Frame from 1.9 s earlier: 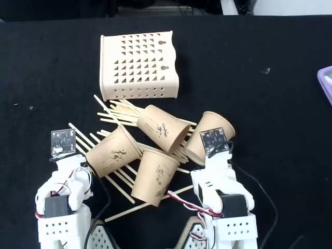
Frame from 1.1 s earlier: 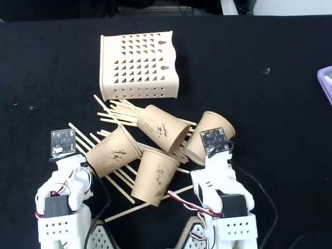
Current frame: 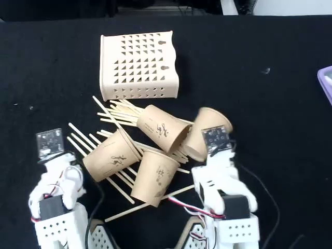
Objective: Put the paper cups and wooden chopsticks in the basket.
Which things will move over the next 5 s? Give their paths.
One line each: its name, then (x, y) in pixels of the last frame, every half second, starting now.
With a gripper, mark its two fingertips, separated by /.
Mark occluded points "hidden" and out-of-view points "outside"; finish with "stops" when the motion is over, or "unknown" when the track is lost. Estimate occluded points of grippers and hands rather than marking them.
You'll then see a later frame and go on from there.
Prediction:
beige perforated basket: (139, 65) (139, 65) (139, 65) (139, 65) (126, 62) (104, 57) (82, 51) (73, 49) (73, 49) (68, 50) (106, 75)
brown paper cup: (207, 134) (216, 132) (222, 134) stops
brown paper cup: (155, 177) (155, 177) (155, 177) (155, 177) (155, 177) (155, 177) (155, 177) (155, 177) (155, 177) (155, 177) (165, 185)
brown paper cup: (113, 156) (113, 156) (113, 156) (113, 156) (113, 156) (113, 156) (113, 156) (113, 156) (113, 156) (113, 156) (115, 163)
left gripper: (72, 166)/(78, 165) (35, 146)/(44, 144) (43, 94)/(70, 88) (74, 67)/(95, 64) (78, 60)/(92, 62) (55, 55)/(68, 61) (31, 50)/(45, 59) (36, 49)/(45, 46) (53, 52)/(59, 39) (59, 56)/(63, 50) (87, 68)/(93, 68)
right gripper: (206, 155)/(217, 154) (227, 121)/(252, 118) (246, 103)/(291, 101) (235, 101)/(276, 98) (222, 104)/(256, 101) (221, 104)/(254, 101) (219, 105)/(252, 101) (218, 106)/(250, 102) (218, 107)/(249, 103) (218, 107)/(249, 103) (224, 104)/(257, 101)

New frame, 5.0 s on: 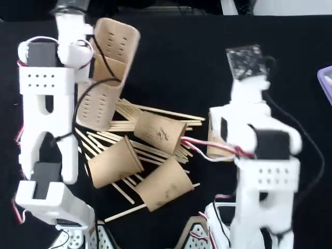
beige perforated basket: (106, 75) (137, 72) (147, 74) (156, 76) (161, 76) (165, 74) (168, 72) (170, 72) (149, 68) (139, 66) (139, 65)
brown paper cup: (115, 163) (119, 174) stops
left gripper: (87, 68)/(93, 68) (114, 67)/(119, 70) (124, 70)/(130, 73) (135, 73)/(141, 76) (133, 71)/(142, 73) (127, 67)/(141, 67) (121, 64)/(139, 62) (120, 63)/(139, 64) (108, 60)/(115, 60) (99, 58)/(105, 58) (82, 50)/(97, 50)
right gripper: (224, 104)/(257, 101) (230, 88)/(267, 89) (215, 74)/(247, 72) (199, 59)/(227, 54) (198, 57)/(223, 53) (201, 59)/(223, 56) (204, 61)/(223, 59) (204, 61)/(220, 59) (183, 53)/(193, 52) (174, 49)/(183, 48) (178, 41)/(193, 39)

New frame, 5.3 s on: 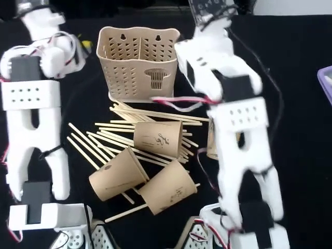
brown paper cup: (159, 138) (159, 138) (159, 138) (158, 138) (161, 129) (171, 97) (177, 52) (173, 32) (166, 36) (158, 52) (158, 53)
left gripper: (73, 46)/(91, 45) (67, 87)/(84, 85) (65, 116)/(80, 114) (68, 122)/(82, 123) (70, 122)/(82, 124) (70, 122)/(82, 124) (70, 123)/(83, 125) (71, 125)/(84, 127) stops
right gripper: (181, 36)/(200, 34) (175, 96)/(194, 91) (170, 133)/(189, 125) (167, 135)/(181, 127) (169, 128)/(176, 122) (177, 100)/(183, 95) (177, 56)/(183, 52) (166, 33)/(172, 29) (160, 35)/(166, 30) (163, 37)/(179, 25) (195, 58)/(213, 45)

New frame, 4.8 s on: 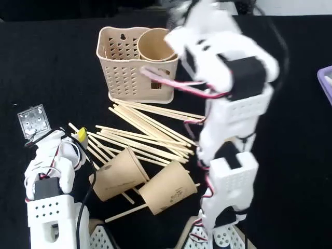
brown paper cup: (225, 135) (225, 135) (225, 135) (227, 145) (237, 117) (195, 51) (176, 37) (162, 37) (158, 50) stops
right gripper: (175, 34)/(195, 22) (224, 93)/(240, 80) (224, 117)/(228, 104) (227, 130)/(229, 123) (233, 109)/(236, 103) (188, 56)/(193, 51) (168, 41)/(174, 36) (155, 36)/(161, 31) (147, 32)/(166, 20) (175, 89)/(196, 75) (174, 178)/(188, 165)

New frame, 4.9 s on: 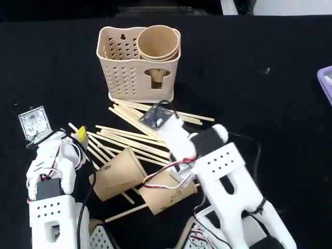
brown paper cup: (169, 188) (168, 189) (161, 199) (172, 213) (175, 213) (173, 207) (172, 201) (194, 169) (224, 132) (221, 142) (220, 139)
brown paper cup: (119, 174) (119, 174) (110, 165) (117, 175) (130, 194) (129, 191) (127, 188) stops
right gripper: (174, 176)/(188, 164) (174, 183)/(187, 171) (168, 175)/(180, 162) (171, 197)/(182, 183) (173, 197)/(181, 185) (172, 191)/(179, 182) (171, 186)/(176, 180) (193, 157)/(198, 151) (223, 123)/(228, 117) (220, 134)/(225, 129) (217, 134)/(222, 128)

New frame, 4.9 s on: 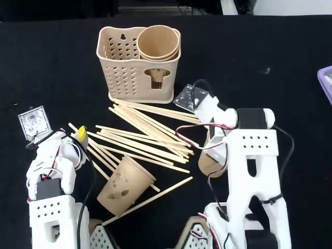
brown paper cup: (219, 150) (222, 93) (220, 47) (197, 46) (174, 45) (159, 45) stops
brown paper cup: (126, 186) (129, 188) (131, 190) (130, 190) (130, 189) (130, 189) (129, 188) (129, 188) (129, 188) (120, 194) (130, 182)
left gripper: (72, 125)/(85, 127) (72, 125)/(85, 127) (72, 125)/(85, 127) (72, 125)/(85, 127) (72, 125)/(85, 127) (72, 125)/(85, 127) (72, 125)/(85, 127) (72, 125)/(85, 127) (68, 125)/(81, 127) (65, 125)/(78, 127) (64, 125)/(77, 127)
right gripper: (218, 143)/(223, 137) (214, 97)/(220, 92) (207, 60)/(214, 54) (185, 52)/(196, 43) (163, 44)/(177, 32) (146, 43)/(163, 29) (136, 59)/(155, 44) (135, 132)/(149, 118) (133, 180)/(143, 166) (126, 192)/(131, 181) (136, 183)/(139, 175)

